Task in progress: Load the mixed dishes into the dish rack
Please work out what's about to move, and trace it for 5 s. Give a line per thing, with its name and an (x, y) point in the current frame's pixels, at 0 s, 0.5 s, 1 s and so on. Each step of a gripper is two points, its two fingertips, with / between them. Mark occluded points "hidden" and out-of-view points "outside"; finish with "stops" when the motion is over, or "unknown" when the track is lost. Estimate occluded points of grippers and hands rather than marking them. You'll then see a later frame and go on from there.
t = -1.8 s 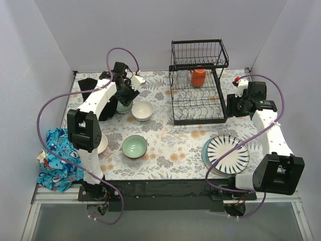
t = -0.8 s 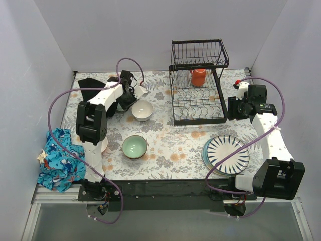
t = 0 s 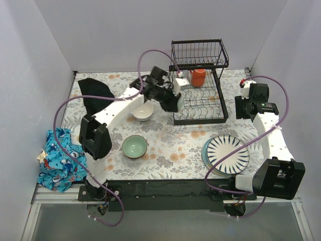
pale blue bowl: (176, 102) (211, 97) (219, 101) (220, 100) (220, 100) (218, 104) stops
robot's left gripper: (177, 110)/(177, 111) (212, 107)/(212, 107) (221, 106)/(222, 106) (222, 103)/(222, 103) (222, 101)/(223, 100) (220, 104)/(221, 104) (216, 105)/(223, 104) (201, 104)/(210, 106) (163, 111)/(169, 121) (118, 137)/(122, 148) (100, 142)/(107, 150)
robot's right gripper: (239, 115)/(249, 114) (254, 123)/(264, 121) (256, 124)/(267, 122) (259, 127)/(270, 125) (261, 129)/(272, 128) (261, 130)/(272, 129) (258, 131)/(269, 130) (254, 127)/(265, 127) (241, 121)/(251, 121) (227, 119)/(236, 117) (226, 118)/(235, 117)

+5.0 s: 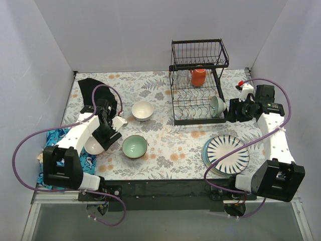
orange bowl with white interior: (96, 144) (94, 141) (134, 119) (173, 99) (198, 99) (206, 100) (209, 104) (210, 105) stops
robot's left gripper: (100, 142)/(107, 150) (102, 149)/(103, 150) (112, 99)/(113, 100) (176, 110)/(177, 111) (198, 103)/(199, 103) (207, 99)/(208, 99) (209, 104)/(209, 104) (210, 103)/(210, 102) (210, 106)/(210, 106) (205, 107)/(208, 105) (189, 105)/(193, 108)
robot's right gripper: (226, 118)/(235, 117) (227, 122)/(236, 120) (230, 122)/(239, 121) (245, 123)/(257, 122) (254, 126)/(267, 125) (257, 128)/(271, 126) (259, 127)/(273, 126) (259, 128)/(272, 126) (259, 128)/(271, 126) (256, 128)/(268, 126) (249, 125)/(261, 124)

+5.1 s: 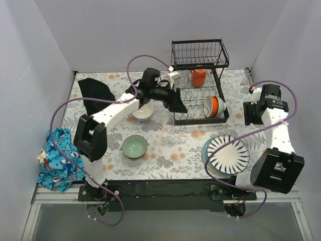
green bowl: (134, 147) (134, 147) (134, 147) (134, 147) (134, 147) (138, 145) (138, 135) (124, 117) (119, 123) (117, 126) (117, 124)
robot's left gripper: (183, 107)/(187, 111) (135, 141)/(137, 152) (136, 147)/(137, 158) (139, 148)/(141, 157) (142, 153)/(144, 160) (144, 153)/(144, 155) (141, 143)/(142, 144) (131, 122)/(132, 123) (122, 130)/(123, 131) (121, 134)/(124, 138) (122, 131)/(123, 132)
robot's right gripper: (247, 124)/(258, 123) (232, 122)/(242, 120) (232, 124)/(242, 123) (230, 133)/(241, 131) stops

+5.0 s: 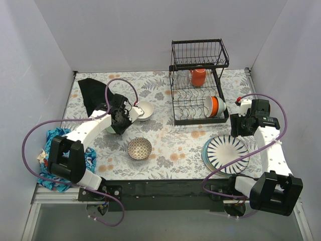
green bowl: (116, 124) (160, 99) (195, 110) (204, 106) stops
brown patterned bowl: (139, 149) (139, 149) (139, 149) (139, 149) (139, 149) (139, 149) (139, 149) (139, 149) (139, 149) (141, 147) (147, 140)
robot's left gripper: (122, 132)/(123, 133) (164, 107)/(164, 108) (197, 111)/(198, 112) (204, 107)/(204, 107) (204, 105)/(204, 105) (201, 108)/(204, 104) (184, 99)/(192, 98) (150, 134)/(154, 148) (138, 149)/(141, 163) (140, 157)/(139, 166) (149, 147)/(149, 148)
robot's right gripper: (232, 134)/(242, 132) (233, 134)/(244, 133) (237, 137)/(248, 135) (239, 141)/(250, 139) (241, 143)/(251, 140) (241, 142)/(251, 139) (238, 133)/(249, 131) (233, 133)/(243, 131) stops

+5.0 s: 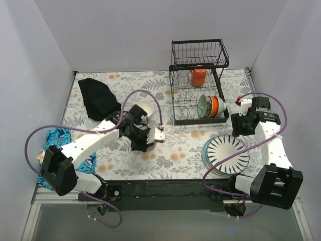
pale blue bowl: (219, 106) (219, 106) (219, 106) (219, 106) (219, 106) (215, 107) (209, 109) stops
orange bowl with white interior: (211, 106) (211, 106) (211, 106) (211, 106) (211, 106) (208, 107) (202, 108) stops
green bowl: (205, 106) (205, 106) (205, 106) (205, 106) (205, 106) (202, 107) (195, 108) stops
brown patterned bowl: (146, 141) (183, 104) (192, 101) (196, 104) (199, 106) (196, 108) (189, 108) stops
black wire dish rack: (199, 82) (199, 82) (199, 82) (199, 82) (199, 82) (196, 83) (192, 83) stops
robot's left gripper: (146, 150)/(146, 151) (185, 111)/(186, 112) (197, 100)/(197, 100) (199, 100)/(199, 99) (202, 102)/(202, 102) (195, 108)/(200, 100) (179, 105)/(184, 95) (174, 92)/(181, 96) (142, 108)/(146, 119) (145, 117)/(147, 123) (145, 120)/(145, 121)
robot's right gripper: (233, 134)/(244, 133) (234, 135)/(244, 134) (235, 136)/(245, 135) (238, 137)/(249, 135) (240, 137)/(251, 135) (239, 137)/(250, 135) (237, 132)/(247, 130) (235, 133)/(246, 131) stops

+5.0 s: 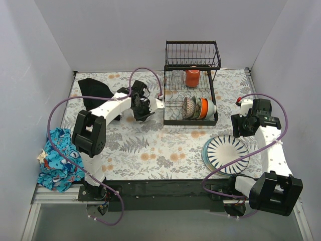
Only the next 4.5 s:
white bowl: (143, 111) (157, 82) (173, 97) (177, 98) (177, 103) (178, 105) (179, 106) (177, 108) stops
robot's left gripper: (145, 120)/(145, 121) (160, 91)/(160, 91) (174, 99)/(174, 99) (176, 95)/(176, 95) (175, 99)/(175, 98) (176, 99)/(176, 98) (180, 103)/(180, 103) (176, 105)/(178, 98) (163, 103)/(171, 96) (146, 100)/(154, 101)
robot's right gripper: (234, 134)/(245, 132) (234, 135)/(245, 133) (235, 136)/(246, 134) (236, 137)/(248, 135) (240, 138)/(251, 136) (242, 136)/(253, 133) (242, 137)/(253, 134) (241, 139)/(252, 136) (238, 138)/(249, 135) (234, 143)/(242, 139)

